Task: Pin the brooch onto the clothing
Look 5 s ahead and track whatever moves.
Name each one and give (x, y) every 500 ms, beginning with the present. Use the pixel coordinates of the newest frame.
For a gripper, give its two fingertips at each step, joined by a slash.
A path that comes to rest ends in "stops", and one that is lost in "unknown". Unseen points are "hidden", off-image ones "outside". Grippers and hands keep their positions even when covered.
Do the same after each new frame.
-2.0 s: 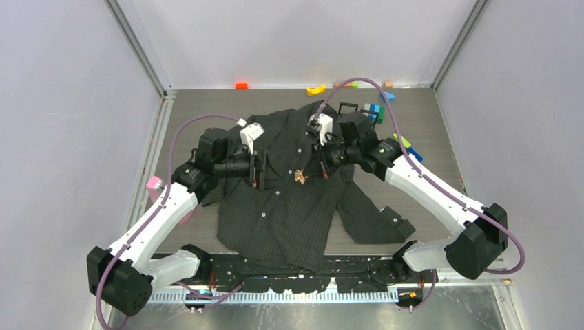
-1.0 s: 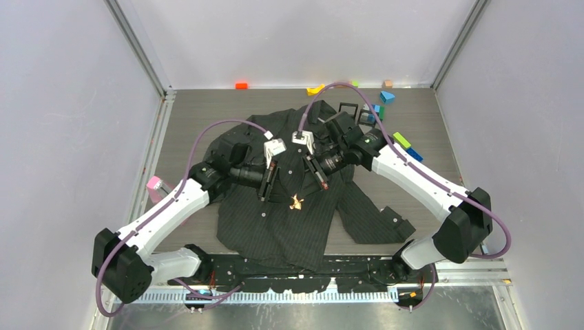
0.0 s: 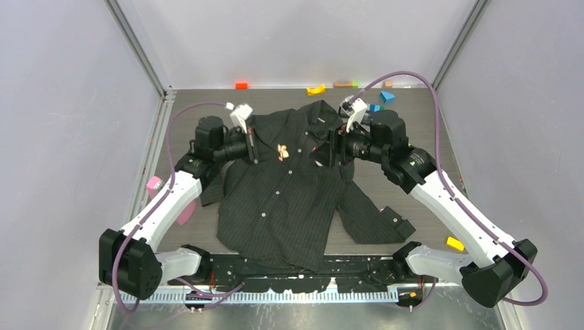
gold and blue brooch: (283, 151) (280, 135) (285, 136) (285, 137) (287, 140) (291, 155) (295, 164) stops
robot's left gripper: (280, 153)/(280, 153) (278, 136)/(278, 136) (282, 138)/(283, 138) (284, 139)/(284, 139) (285, 140)/(287, 142) (286, 141)/(289, 146) (295, 156)/(295, 161) (297, 163)/(297, 166) stops
robot's right gripper: (310, 155)/(324, 147) (302, 146)/(313, 145) (295, 139)/(301, 140) (289, 138)/(292, 138) (291, 141)/(291, 141) (297, 156)/(297, 156) (301, 162)/(301, 162) stops

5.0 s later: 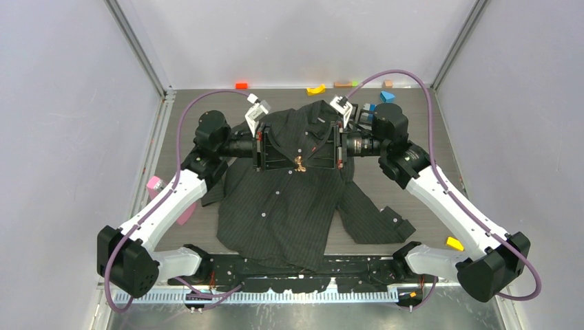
gold and blue brooch: (299, 164) (299, 164) (298, 161) (299, 159) (297, 155) (290, 149) (288, 147) (287, 148) (293, 150) (302, 153) (309, 159)
robot's left gripper: (299, 164)/(299, 164) (298, 165)/(298, 165) (298, 163)/(298, 163) (298, 161)/(298, 161) (294, 154)/(294, 155) (286, 147)/(286, 147) (285, 148)/(285, 148) (285, 149)/(285, 149) (284, 146)/(284, 146) (299, 152)/(300, 152) (309, 163)/(309, 163)
robot's right gripper: (302, 163)/(303, 162) (302, 163)/(302, 162) (299, 161)/(300, 161) (299, 159)/(303, 156) (316, 148)/(329, 142) (335, 166)/(353, 169) (321, 155)/(335, 157) (339, 164)/(339, 164) (339, 154)/(353, 157) (327, 151)/(337, 153) (330, 154)/(330, 154)

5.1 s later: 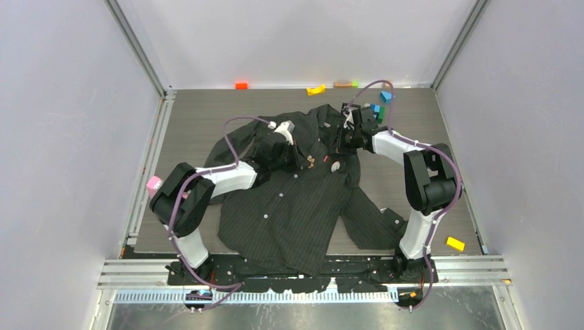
gold and blue brooch: (310, 160) (316, 156) (318, 159) (318, 160) (318, 161) (320, 159) (320, 154) (320, 152) (310, 153) (305, 166) (303, 167)
dark pinstriped shirt: (295, 193) (295, 193) (295, 193) (295, 194) (296, 195) (296, 195) (296, 196) (296, 200) (297, 205) (297, 210) (297, 211)
robot's left gripper: (309, 163)/(310, 163) (314, 157)/(314, 157) (317, 160)/(318, 160) (317, 162)/(317, 162) (317, 164)/(318, 164) (319, 159)/(320, 159) (319, 158)/(320, 158) (319, 153)/(319, 153) (309, 154)/(309, 154) (304, 167)/(304, 167) (304, 167)/(304, 167)
robot's right gripper: (329, 153)/(329, 153) (326, 151)/(326, 151) (324, 153)/(324, 153) (321, 155)/(321, 155) (324, 164)/(324, 164) (324, 164)/(324, 164) (323, 162)/(326, 163) (331, 153)/(342, 152) (332, 164)/(340, 155) (318, 174)/(323, 160) (310, 178)/(315, 165)

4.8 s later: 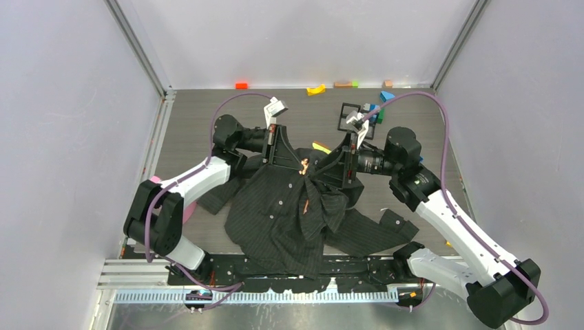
gold and blue brooch: (304, 167) (302, 167) (302, 167) (301, 169) (301, 169) (300, 168) (298, 171) (299, 184) (300, 194) stops
robot's left gripper: (304, 167)/(304, 167) (303, 167)/(303, 167) (304, 168)/(304, 168) (303, 169)/(303, 169) (301, 171)/(301, 171) (301, 167)/(301, 167) (296, 172)/(296, 172) (294, 176)/(303, 193) (277, 160)/(298, 167) (241, 163)/(265, 160) (245, 170)/(260, 168)
robot's right gripper: (312, 177)/(316, 164) (307, 173)/(311, 164) (304, 169)/(307, 163) (303, 170)/(305, 166) (302, 170)/(302, 169) (305, 166)/(306, 165) (313, 166)/(319, 160) (337, 155)/(356, 157) (350, 194)/(369, 202) (341, 187)/(352, 193) (340, 146)/(340, 146)

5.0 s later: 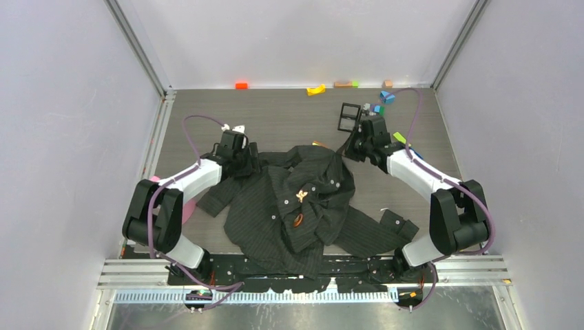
gold and blue brooch: (301, 195) (315, 178) (327, 164) (327, 164) (331, 162) (353, 138) (376, 162) (349, 148) (328, 142) stops
dark pinstriped shirt: (299, 209) (306, 196) (312, 186) (312, 185) (314, 176) (319, 133) (326, 130) (310, 158) (299, 181) stops
robot's left gripper: (245, 170)/(260, 168) (232, 163)/(256, 159) (238, 158)/(262, 156) (255, 147)/(268, 146) (250, 137)/(251, 137) (180, 71)/(181, 71) (153, 81)/(153, 82) (203, 68)/(204, 68) (211, 103)/(235, 101) (273, 171)/(295, 173) (270, 206)/(291, 204)
robot's right gripper: (340, 152)/(340, 152) (353, 101)/(353, 101) (364, 105)/(364, 105) (364, 106)/(364, 106) (374, 99)/(374, 99) (431, 54)/(431, 54) (508, 57)/(508, 57) (381, 25)/(381, 25) (333, 93)/(356, 95) (372, 149)/(396, 158) (374, 170)/(393, 184)

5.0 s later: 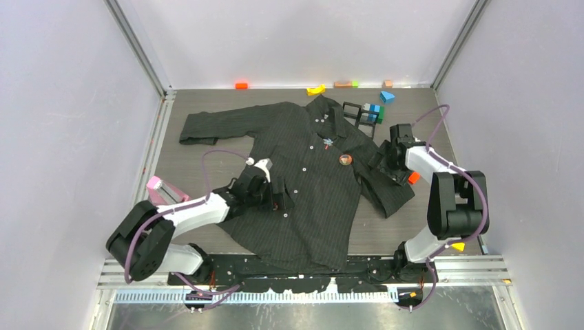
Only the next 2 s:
gold and blue brooch: (328, 142) (318, 151) stops
robot's left gripper: (272, 205)/(293, 203) (251, 220)/(272, 215) (244, 214)/(268, 211) (215, 135)/(240, 130) (192, 145)/(221, 146)
robot's right gripper: (373, 170)/(392, 182) (383, 162)/(399, 178) (387, 159)/(406, 174) (404, 119)/(427, 135) (405, 128)/(430, 139)

